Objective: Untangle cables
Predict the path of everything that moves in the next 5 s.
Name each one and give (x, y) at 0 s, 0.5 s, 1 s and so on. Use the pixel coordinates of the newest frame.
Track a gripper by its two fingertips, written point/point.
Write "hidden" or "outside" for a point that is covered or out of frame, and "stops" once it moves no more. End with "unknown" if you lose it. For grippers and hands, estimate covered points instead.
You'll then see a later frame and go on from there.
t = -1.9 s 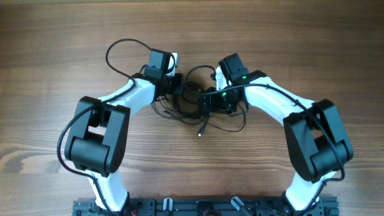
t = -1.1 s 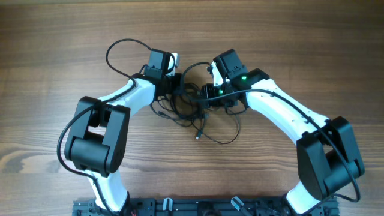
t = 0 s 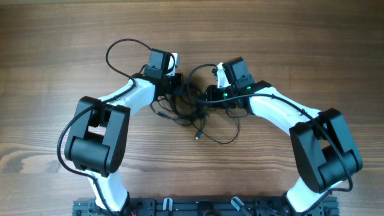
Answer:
thick black USB cable: (187, 107) (185, 108) (182, 109) (183, 110) (185, 111) (186, 112) (186, 112) (194, 110) (209, 106) (220, 100) (217, 94)
thin black cable: (194, 114) (193, 115) (191, 119) (191, 119) (193, 120) (194, 120) (193, 119) (193, 107) (197, 95) (200, 92) (205, 97)
robot's left gripper: (180, 83)/(184, 83) (180, 83)/(184, 83) (180, 83)/(184, 83) (172, 78)/(185, 78) (188, 108)/(200, 110) (189, 113)/(193, 113) (191, 110)/(191, 110) (181, 50)/(181, 50) (139, 56)/(139, 56) (91, 71)/(91, 71) (132, 79)/(148, 62)
robot's right gripper: (200, 101)/(206, 101) (187, 123)/(192, 123) (194, 116)/(200, 117) (211, 97)/(222, 99) (221, 120)/(237, 123) (223, 139)/(233, 143) (217, 148)/(223, 153) (213, 138)/(213, 138) (220, 102)/(220, 102) (253, 96)/(253, 96) (231, 71)/(232, 71)

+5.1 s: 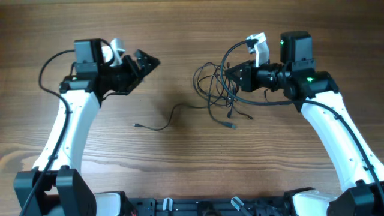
thick black USB cable: (216, 94) (218, 99) (220, 106) (226, 119) (236, 129) (241, 133) (239, 134) (238, 130) (239, 125) stops
thin black cable: (205, 98) (210, 102) (215, 107) (220, 114) (226, 122) (230, 126) (230, 127) (232, 122) stops
robot's left gripper: (144, 76)/(160, 61) (191, 72)/(210, 60) (214, 82)/(233, 73) (218, 102)/(236, 90) (223, 121)/(242, 107) (237, 128)/(258, 119) (243, 121)/(257, 116) (198, 86)/(198, 86) (171, 78)/(173, 77) (194, 92)/(204, 88) (223, 101)/(238, 102)
robot's right gripper: (226, 72)/(226, 72) (222, 67)/(222, 67) (229, 77)/(229, 77) (229, 82)/(229, 82) (226, 83)/(226, 83) (216, 88)/(216, 87) (216, 89)/(216, 88) (234, 71)/(234, 71) (266, 103)/(267, 103) (263, 127)/(281, 130) (251, 107)/(276, 115)

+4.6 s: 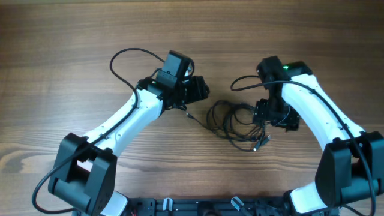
thick black USB cable: (239, 125) (240, 124) (241, 123) (228, 106) (207, 83) (204, 83) (210, 97) (208, 109) (207, 119) stops
thin black cable: (232, 123) (234, 123) (237, 123) (228, 104) (215, 78) (210, 77) (213, 89) (210, 101) (207, 111) stops
robot's left gripper: (194, 95)/(210, 91) (227, 110)/(239, 112) (226, 116)/(233, 118) (219, 73)/(219, 73) (199, 60)/(199, 60) (186, 69)/(186, 69) (203, 114)/(203, 114) (185, 139)/(185, 139) (174, 149)/(175, 149) (176, 147)/(177, 147) (178, 145)/(179, 145)
robot's right gripper: (260, 124)/(287, 129) (256, 107)/(275, 114) (260, 108)/(273, 113) (252, 99)/(265, 104) (230, 76)/(239, 74) (245, 75)/(269, 79) (246, 79)/(251, 82) (245, 81)/(251, 84) (203, 80)/(209, 80) (201, 84)/(211, 84) (213, 88)/(218, 88)

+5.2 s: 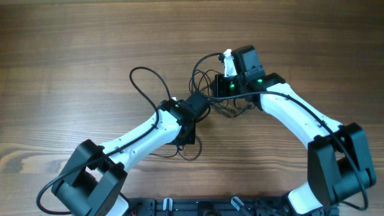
thick black USB cable: (207, 115) (217, 104) (222, 95) (207, 98) (206, 105) (205, 106) (200, 103) (194, 89) (194, 78) (200, 91) (206, 104)
thin black cable: (207, 108) (214, 94) (215, 85) (193, 95) (175, 97) (168, 97) (160, 94) (147, 87) (138, 85) (142, 92) (146, 98)
robot's left gripper: (179, 140)/(179, 140) (191, 107)/(191, 107) (130, 75)/(131, 75) (118, 89)/(138, 74) (185, 97)/(209, 93) (191, 103)/(210, 108) (201, 105)/(201, 105) (145, 72)/(145, 72) (111, 89)/(111, 89) (95, 94)/(95, 94) (115, 86)/(115, 86)
robot's right gripper: (211, 86)/(211, 86) (252, 49)/(252, 49) (290, 88)/(290, 88) (282, 92)/(282, 93) (268, 111)/(268, 111) (256, 104)/(256, 104) (255, 104)/(255, 104) (249, 102)/(249, 102) (330, 20)/(330, 20) (329, 40)/(330, 40) (263, 79)/(274, 82)

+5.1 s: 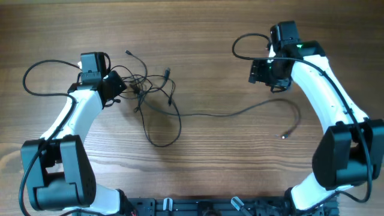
thick black USB cable: (207, 107) (207, 107) (207, 107) (244, 105) (274, 104) (274, 104) (273, 96) (271, 94) (271, 92) (277, 103) (276, 112)
thin black cable: (147, 99) (147, 99) (146, 98) (158, 89) (167, 84) (165, 89) (165, 83) (162, 83) (160, 84) (140, 84) (138, 84)
robot's left gripper: (115, 86)/(115, 86) (115, 85)/(115, 85) (116, 84)/(116, 84) (117, 84)/(117, 84) (94, 95)/(94, 95) (95, 98)/(95, 98) (90, 89)/(111, 71) (192, 75)/(211, 98) (214, 69)/(214, 69) (119, 83)/(119, 83) (134, 84)/(135, 84)
robot's right gripper: (252, 78)/(273, 83) (173, 88)/(186, 84) (148, 107)/(152, 102) (195, 78)/(195, 78) (290, 64)/(291, 64) (272, 51)/(272, 51) (274, 46)/(274, 46) (273, 48)/(273, 48) (272, 50)/(273, 50) (277, 52)/(277, 52) (297, 96)/(297, 96)

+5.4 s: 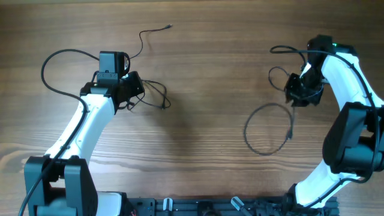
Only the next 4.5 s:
thick black USB cable: (274, 118) (269, 119) (277, 90) (287, 87) (288, 84) stops
thin black cable: (140, 84) (144, 86) (144, 86) (144, 86) (144, 86) (144, 86) (144, 86) (146, 88) (178, 88) (210, 89)
robot's left gripper: (134, 84)/(135, 84) (134, 84)/(136, 83) (134, 81)/(136, 81) (126, 81)/(144, 74) (122, 82)/(148, 73) (122, 82)/(148, 73) (122, 78)/(148, 69) (108, 104)/(124, 95) (122, 100)/(122, 100) (118, 98)/(118, 98)
robot's right gripper: (287, 102)/(291, 104) (280, 112)/(282, 113) (296, 78)/(296, 78) (288, 58)/(312, 72) (233, 83)/(254, 94) (191, 93)/(213, 98) (162, 110)/(177, 117) (167, 111)/(168, 111) (170, 109)/(170, 109) (225, 60)/(225, 60)

